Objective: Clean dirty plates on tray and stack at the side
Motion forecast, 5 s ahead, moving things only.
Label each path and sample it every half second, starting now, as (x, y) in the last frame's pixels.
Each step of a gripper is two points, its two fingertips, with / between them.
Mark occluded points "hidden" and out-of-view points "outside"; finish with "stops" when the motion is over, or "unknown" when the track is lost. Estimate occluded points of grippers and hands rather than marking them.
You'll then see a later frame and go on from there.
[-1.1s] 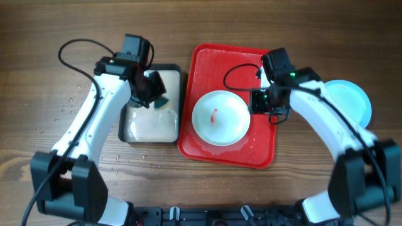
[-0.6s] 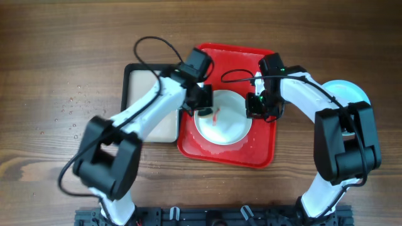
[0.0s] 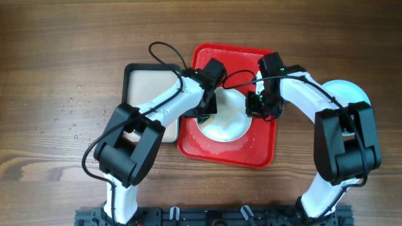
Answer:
green and yellow sponge: (205, 117) (235, 121) (202, 118) (176, 114) (159, 129) (157, 124) stops
white plate: (224, 115) (225, 112) (225, 112) (224, 112) (225, 110) (228, 98) (236, 91) (256, 82) (258, 82) (279, 80) (319, 77)
robot's left gripper: (200, 115)/(201, 115) (238, 117)/(238, 117) (202, 117)/(202, 117) (161, 102)/(161, 101) (152, 121)/(160, 117) (141, 106)/(171, 94) stops
robot's right gripper: (250, 115)/(250, 116) (252, 115)/(252, 115) (251, 116)/(251, 116) (251, 116)/(252, 116) (251, 116)/(252, 116) (260, 91)/(260, 91) (264, 87)/(264, 87) (276, 79)/(276, 79) (277, 79)/(277, 79) (276, 78)/(276, 78) (356, 90)/(356, 90)

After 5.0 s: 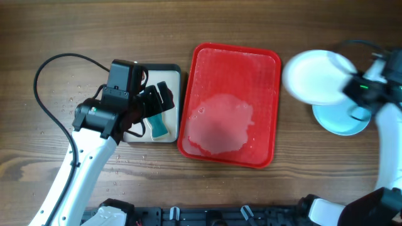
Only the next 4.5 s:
white plate: (319, 77) (339, 105) (341, 107) stops
robot's left gripper: (142, 107)/(171, 95) (142, 107)/(171, 95) (142, 107)/(171, 95) (142, 107)/(171, 95) (142, 107)/(171, 95) (142, 107)/(171, 94) (109, 103)/(139, 100) (116, 120)/(142, 118) stops
robot's right gripper: (356, 90)/(356, 90) (353, 109)/(363, 124) (277, 116)/(304, 107) (282, 107)/(316, 100) (272, 121)/(302, 113) stops

